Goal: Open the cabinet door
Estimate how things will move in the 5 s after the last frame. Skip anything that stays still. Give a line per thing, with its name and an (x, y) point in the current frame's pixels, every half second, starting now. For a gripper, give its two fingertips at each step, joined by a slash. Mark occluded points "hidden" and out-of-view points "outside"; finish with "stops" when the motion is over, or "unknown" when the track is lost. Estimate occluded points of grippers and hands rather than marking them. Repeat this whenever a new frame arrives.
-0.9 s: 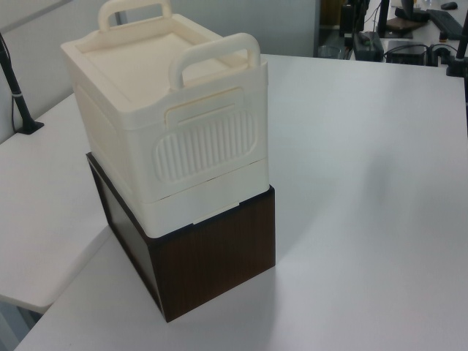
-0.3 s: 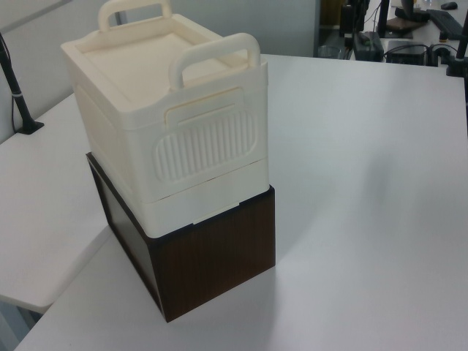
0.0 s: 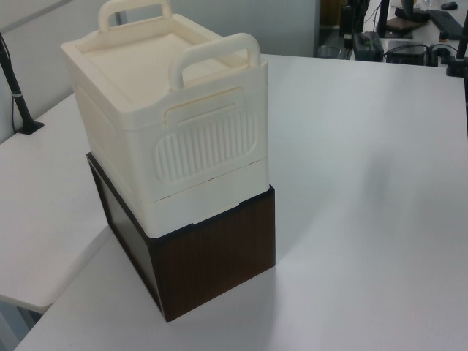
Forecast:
cream plastic cabinet door: hidden hidden hidden hidden hidden hidden hidden hidden hidden (247, 87) (253, 76)
gripper: (361, 31)/(351, 46) (350, 44)/(343, 60) (318, 65)/(319, 81) (265, 98)/(277, 118) (258, 117)/(272, 135) (259, 121)/(271, 134) (254, 103)/(264, 115) (256, 108)/(261, 113) (260, 107)/(264, 111) (299, 76)/(305, 82) (321, 27)/(333, 35)

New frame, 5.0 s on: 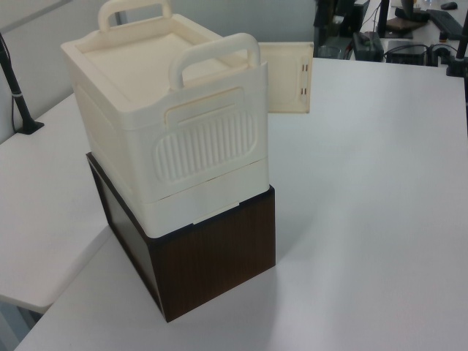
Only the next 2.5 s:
cream plastic cabinet door: (253, 77) (252, 71) (244, 63) (232, 59) (234, 59) (239, 61)
gripper: (319, 29)/(331, 38) (310, 38)/(323, 47) (301, 34)/(305, 44) (312, 37)/(312, 48) (339, 41)/(334, 57) (355, 37)/(348, 52)

